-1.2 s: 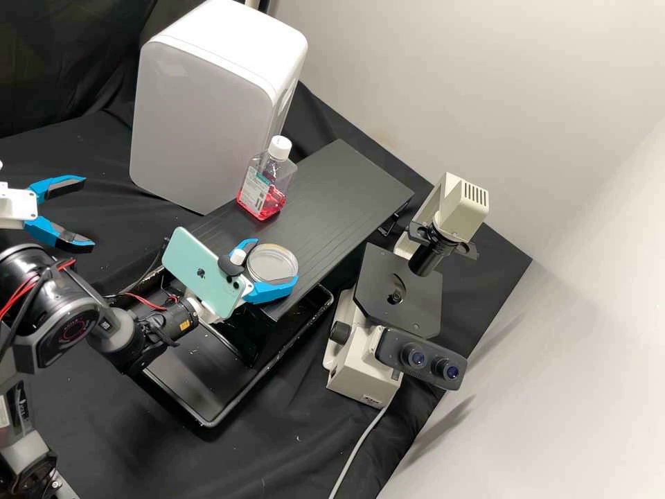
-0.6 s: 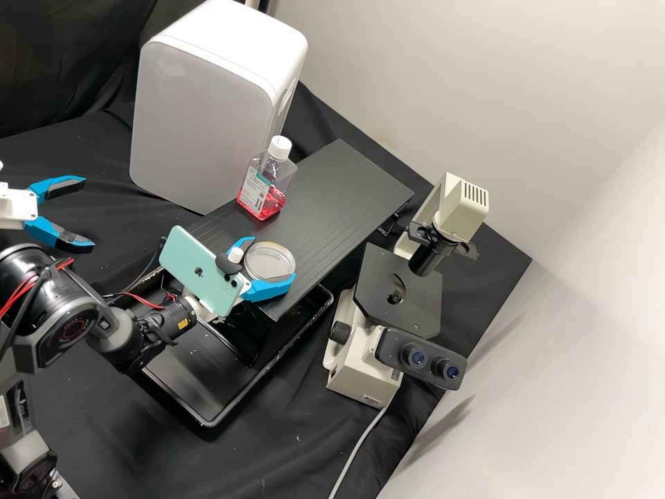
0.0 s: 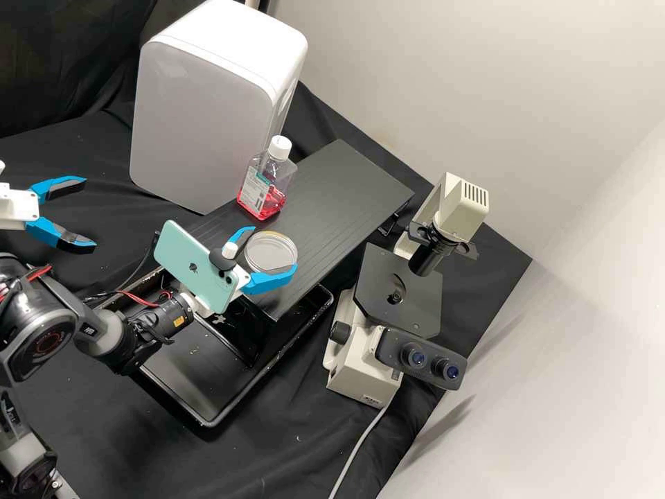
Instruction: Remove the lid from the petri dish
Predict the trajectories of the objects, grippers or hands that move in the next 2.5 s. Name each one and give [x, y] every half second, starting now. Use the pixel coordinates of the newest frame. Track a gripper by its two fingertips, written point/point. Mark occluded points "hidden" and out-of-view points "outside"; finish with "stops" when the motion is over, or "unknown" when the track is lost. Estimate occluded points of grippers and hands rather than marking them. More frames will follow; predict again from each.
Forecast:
robot's right gripper: [291, 269]/[248, 231] [285, 279]/[243, 242] [287, 278]/[245, 241] [297, 285]/[240, 235] [300, 286]/[243, 236] [303, 286]/[247, 234]

